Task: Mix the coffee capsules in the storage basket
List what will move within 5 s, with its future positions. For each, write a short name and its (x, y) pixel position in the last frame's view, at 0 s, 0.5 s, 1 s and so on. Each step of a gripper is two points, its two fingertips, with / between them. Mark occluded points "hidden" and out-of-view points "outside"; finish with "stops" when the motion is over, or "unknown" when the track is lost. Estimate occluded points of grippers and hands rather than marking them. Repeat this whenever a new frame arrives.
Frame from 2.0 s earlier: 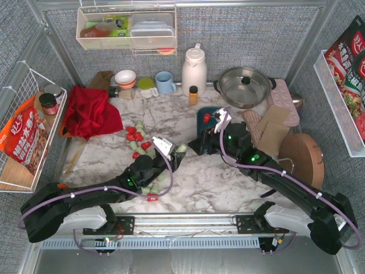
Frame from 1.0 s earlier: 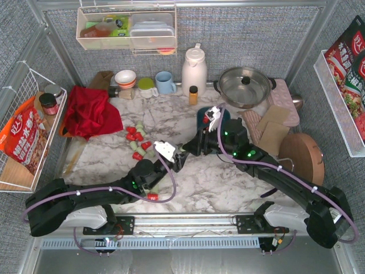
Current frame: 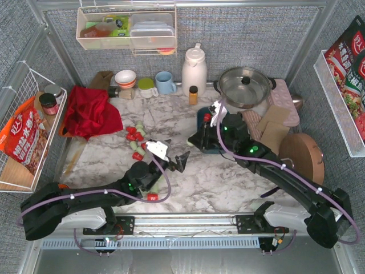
pale green coffee capsule: (191, 142) hidden (214, 146) (214, 146) (214, 146) (214, 146) (214, 146) (214, 146) (214, 146) (214, 146) hidden
red coffee capsule: (152, 197) (152, 197) (152, 197) (152, 197) (152, 197) hidden hidden hidden hidden (166, 157) (176, 151)
robot's left gripper: (171, 140)/(189, 150) (147, 158)/(167, 155) (134, 185)/(153, 178) (135, 192)/(149, 186) (144, 194)/(160, 189) (145, 199)/(160, 196) (146, 198)/(159, 195) (148, 195)/(159, 192) (154, 170)/(164, 169) (166, 149)/(176, 155) (176, 148)/(185, 155)
robot's right gripper: (190, 139)/(194, 138) (206, 129)/(216, 127) (205, 129)/(219, 125) (203, 131)/(218, 126) (202, 132)/(216, 128) (201, 133)/(215, 129) (200, 134)/(214, 130) (200, 135)/(214, 130) (198, 134)/(211, 129) (186, 142)/(194, 137) (176, 157)/(182, 150)

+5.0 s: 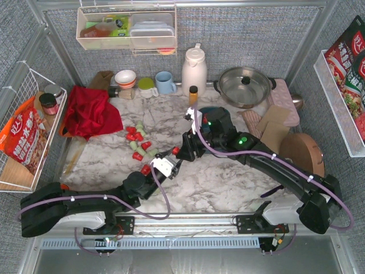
red coffee capsule: (176, 151) (179, 150) (191, 141) hidden hidden hidden hidden hidden hidden hidden hidden
robot's left gripper: (176, 148)/(185, 155) (179, 147)/(188, 155) (168, 142)/(187, 154) (152, 148)/(172, 153) (135, 165)/(155, 162) (131, 181)/(150, 174) (132, 193)/(147, 187) (135, 191)/(151, 187) (136, 192)/(152, 190) (140, 190)/(148, 189) (145, 175)/(156, 174)
robot's right gripper: (176, 157)/(182, 150) (180, 155)/(182, 152) (190, 146)/(193, 144) (209, 134)/(213, 133) (219, 130)/(223, 130) (213, 129)/(227, 129) (212, 130)/(227, 129) (213, 130)/(228, 129) (213, 131)/(228, 130) (213, 132)/(227, 131) (208, 129)/(222, 127)

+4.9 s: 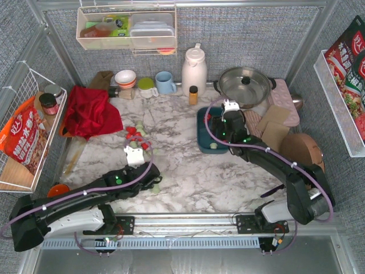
pale green coffee capsule: hidden hidden (177, 154) (176, 155) (185, 148) (195, 142) (214, 138) stops
robot's left gripper: (142, 180)/(152, 179) (161, 159)/(171, 162) (176, 154)/(184, 159) (175, 155)/(183, 161) (171, 152)/(180, 160) (152, 151)/(170, 154) (136, 176)/(153, 170) (134, 184)/(150, 178) (138, 184)/(153, 180) (139, 184)/(154, 181) (141, 180)/(152, 178)
robot's right gripper: (211, 129)/(226, 128) (192, 139)/(202, 134) (179, 159)/(186, 151) (176, 161)/(181, 154) (175, 158)/(178, 154) (199, 140)/(204, 138) (208, 129)/(220, 128) (207, 130)/(220, 128) (205, 132)/(218, 130) stops

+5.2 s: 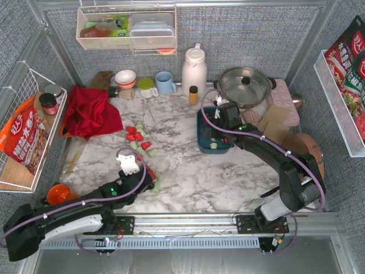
pale green coffee capsule: (156, 187) (156, 187) (156, 187) (156, 187) (156, 187) (156, 187) hidden hidden hidden (186, 152) hidden
robot's left gripper: (138, 181)/(153, 177) (136, 175)/(151, 173) (138, 156)/(152, 162) (148, 150)/(161, 152) (152, 184)/(165, 182) (151, 188)/(161, 187) (154, 187)/(162, 187) (161, 175)/(167, 175) (179, 152)/(184, 156) (188, 149)/(192, 154) (189, 149)/(194, 155)
robot's right gripper: (203, 133)/(216, 132) (202, 134)/(215, 133) (203, 134)/(215, 132) (204, 134)/(216, 132) (203, 133)/(215, 132) (202, 135)/(215, 133) (202, 136)/(214, 134) (201, 135)/(213, 133) (190, 144)/(200, 140) (187, 153)/(194, 149) (186, 153)/(190, 151)

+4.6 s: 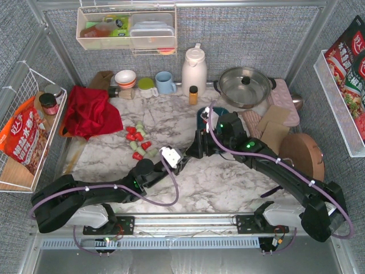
pale green coffee capsule: (186, 152) hidden hidden hidden hidden (218, 139) (222, 144) stops
robot's left gripper: (188, 149)/(193, 154) (189, 149)/(194, 155) (189, 148)/(194, 154) (184, 141)/(197, 156) (167, 140)/(185, 150) (141, 168)/(160, 165) (132, 185)/(150, 178) (136, 186)/(149, 181) (140, 185)/(152, 180) stops
robot's right gripper: (186, 153)/(194, 149) (186, 153)/(189, 151) (187, 153)/(189, 151) (190, 153)/(193, 151) (204, 139)/(208, 138) (209, 127)/(221, 125) (211, 130)/(223, 128) (207, 132)/(220, 130) stops

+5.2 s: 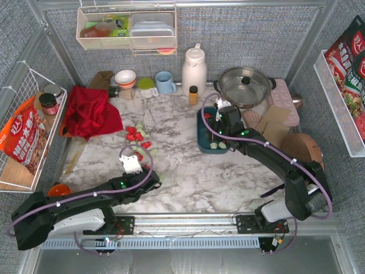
pale green coffee capsule: hidden hidden hidden (165, 153) (186, 147) (185, 150) hidden hidden (217, 140) hidden hidden
robot's left gripper: (140, 185)/(151, 181) (146, 184)/(154, 180) (154, 176)/(160, 174) (164, 151)/(171, 153) (185, 146)/(190, 151) (188, 148)/(193, 153) (188, 147)/(193, 153) (166, 141)/(184, 153) (147, 161)/(166, 161) (155, 166)/(168, 166) (158, 172)/(168, 173)
robot's right gripper: (206, 134)/(218, 132) (206, 134)/(218, 132) (205, 134)/(217, 131) (195, 137)/(206, 133) (188, 146)/(198, 140) (185, 150)/(195, 144) (184, 152)/(190, 149) (195, 138)/(202, 136) (206, 131)/(220, 128) (208, 139)/(221, 136) (205, 141)/(218, 137)

